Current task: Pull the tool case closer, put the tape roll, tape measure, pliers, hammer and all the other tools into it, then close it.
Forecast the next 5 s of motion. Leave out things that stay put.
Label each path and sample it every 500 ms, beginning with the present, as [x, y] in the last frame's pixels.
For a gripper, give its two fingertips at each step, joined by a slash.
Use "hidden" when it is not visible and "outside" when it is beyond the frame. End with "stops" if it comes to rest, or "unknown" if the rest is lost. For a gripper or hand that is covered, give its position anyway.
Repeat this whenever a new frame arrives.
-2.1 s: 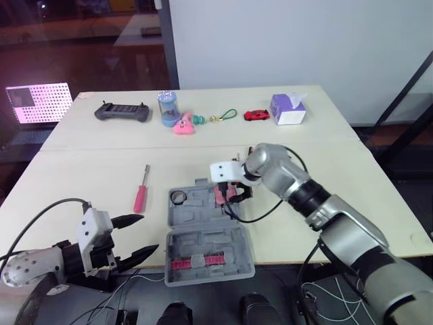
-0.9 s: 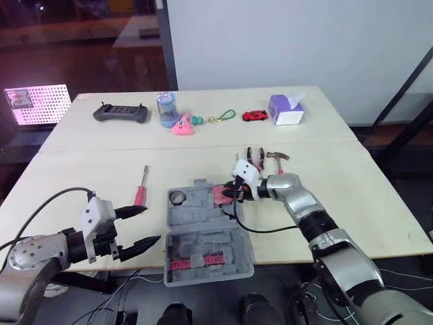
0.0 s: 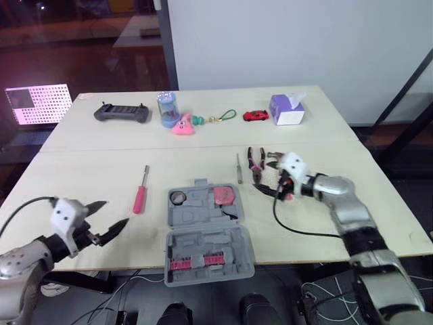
pink and black pliers: [256, 165] [260, 166] [260, 166] [259, 166] [260, 166] [258, 166] [256, 165] [251, 162] [240, 143] [209, 205] [200, 213]
left gripper: [108, 202]/[129, 219] [29, 214]/[63, 215] [79, 192]/[105, 206] [162, 196]/[168, 231] [161, 197]/[170, 231] [161, 195]/[174, 226] [162, 192]/[177, 222] [160, 190]/[177, 219] [147, 202]/[163, 228] [127, 216]/[144, 240] [124, 221]/[141, 246]
right gripper: [266, 164]/[253, 185] [355, 189]/[329, 197] [342, 179]/[317, 190] [294, 186]/[272, 202] [277, 175]/[256, 186] [269, 173]/[252, 181] [260, 170]/[249, 177] [256, 169]/[252, 173] [252, 150]/[250, 154] [227, 201]/[226, 207] [215, 209]/[215, 213]

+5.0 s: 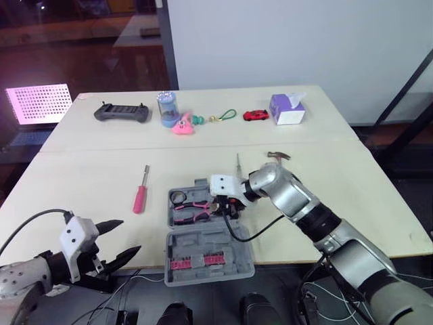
grey tool case: [208, 234] [207, 234] [207, 234] [206, 234] [207, 236] [207, 239] [206, 237] [206, 236] [208, 235] [204, 228] [202, 217]
pink tape measure: hidden hidden hidden hidden hidden hidden hidden [222, 198] [224, 196] [221, 192] [220, 184]
pink and black pliers: [200, 213] [199, 213] [198, 214] [197, 214] [199, 217] [200, 220] [199, 218] [199, 216] [200, 215] [197, 209] [196, 200]
small clear tester screwdriver: [239, 170] [239, 170] [239, 170] [239, 170] [238, 173] [237, 179] [238, 175] stops
left gripper: [124, 221]/[141, 246] [127, 219]/[144, 244] [130, 217]/[147, 241] [132, 215]/[150, 240] [132, 219]/[149, 244] [131, 221]/[146, 246] [137, 225]/[146, 239] [152, 231]/[153, 233] [173, 229]/[173, 230] [171, 222]/[171, 224] [170, 211]/[171, 213]
right gripper: [215, 209]/[215, 213] [211, 207]/[211, 212] [207, 205]/[207, 210] [203, 207]/[202, 212] [199, 214]/[198, 219] [200, 217]/[199, 222] [235, 208]/[233, 211] [252, 211]/[251, 213] [237, 222]/[236, 224] [233, 216]/[232, 218] [230, 208]/[229, 210]

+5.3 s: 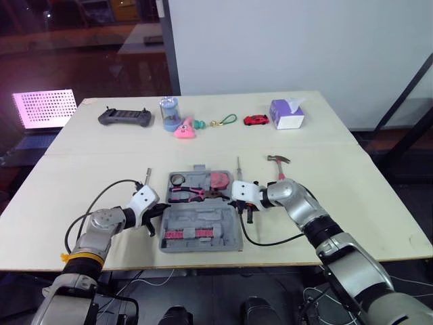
left gripper: [170, 204]/[170, 207] [171, 204]/[172, 206] [172, 206]/[172, 209] [149, 215]/[154, 221] [101, 228]/[119, 239] [93, 219]/[114, 234] [111, 199]/[131, 217] [130, 193]/[152, 209] [143, 188]/[167, 203] [132, 189]/[158, 202] [132, 187]/[158, 200]
right gripper: [228, 202]/[227, 204] [230, 202]/[229, 204] [237, 202]/[236, 204] [259, 203]/[256, 210] [299, 207]/[290, 222] [309, 199]/[296, 219] [295, 185]/[281, 204] [269, 173]/[253, 184] [247, 163]/[231, 168] [243, 168]/[234, 170] [240, 170]/[233, 173]

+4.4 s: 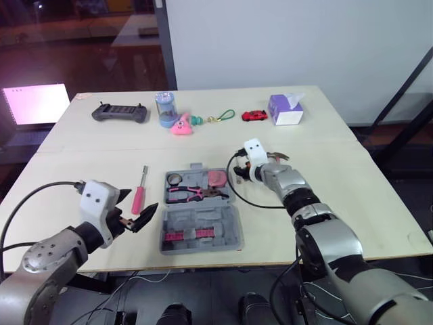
small clear tester screwdriver: [238, 170] [238, 170] [243, 169] [253, 181] [264, 198] [268, 202] [265, 212] [261, 214] [257, 214] stops
left gripper: [132, 190]/[158, 203] [131, 187]/[158, 200] [136, 187]/[162, 201] [143, 190]/[168, 204] [150, 191]/[173, 207] [153, 192]/[175, 207] [156, 194]/[178, 210] [158, 195]/[180, 212] [154, 196]/[175, 213] [133, 199]/[155, 217] [132, 207]/[154, 226]
right gripper: [244, 167]/[234, 169] [239, 170]/[231, 172] [242, 172]/[237, 175] [252, 184]/[248, 187] [262, 200]/[258, 203] [267, 199]/[262, 202] [262, 209]/[257, 211] [265, 210]/[250, 213] [262, 176]/[253, 200] [247, 194]/[266, 219] [244, 204]/[268, 221]

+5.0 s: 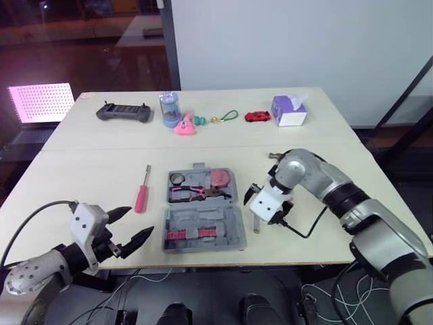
small clear tester screwdriver: [256, 214] [257, 213] [257, 214] [263, 209] [271, 201] [270, 200] [269, 199] [268, 199] [254, 194] [230, 191] [206, 208]
left gripper: [132, 207]/[154, 226] [131, 210]/[154, 229] [133, 210]/[156, 229] [138, 206]/[160, 226] [145, 202]/[165, 223] [151, 199]/[169, 222] [156, 194]/[173, 218] [155, 194]/[172, 218] [145, 200]/[162, 224] [130, 211]/[148, 234] [117, 225]/[138, 246]
right gripper: [244, 204]/[268, 221] [252, 207]/[263, 214] [256, 210]/[260, 214] [263, 207]/[263, 211] [271, 197]/[267, 201] [271, 193]/[260, 198] [274, 191]/[255, 201] [272, 195]/[261, 201] [255, 191]/[251, 196] [229, 189]/[228, 194] [203, 205]/[203, 210]

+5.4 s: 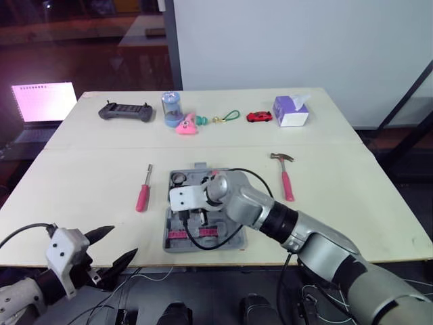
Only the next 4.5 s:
left gripper: [114, 226]/[138, 248] [116, 223]/[139, 245] [118, 221]/[141, 243] [122, 218]/[143, 241] [124, 216]/[145, 238] [118, 212]/[140, 232] [99, 208]/[124, 224] [80, 203]/[108, 216] [153, 201]/[164, 230] [153, 192]/[168, 219]
right gripper: [189, 209]/[189, 214] [188, 208]/[187, 214] [186, 207]/[185, 213] [189, 203]/[187, 207] [196, 201]/[194, 205] [215, 193]/[210, 197] [262, 189]/[248, 196] [310, 186]/[286, 194] [292, 166]/[267, 173] [290, 165]/[269, 167]

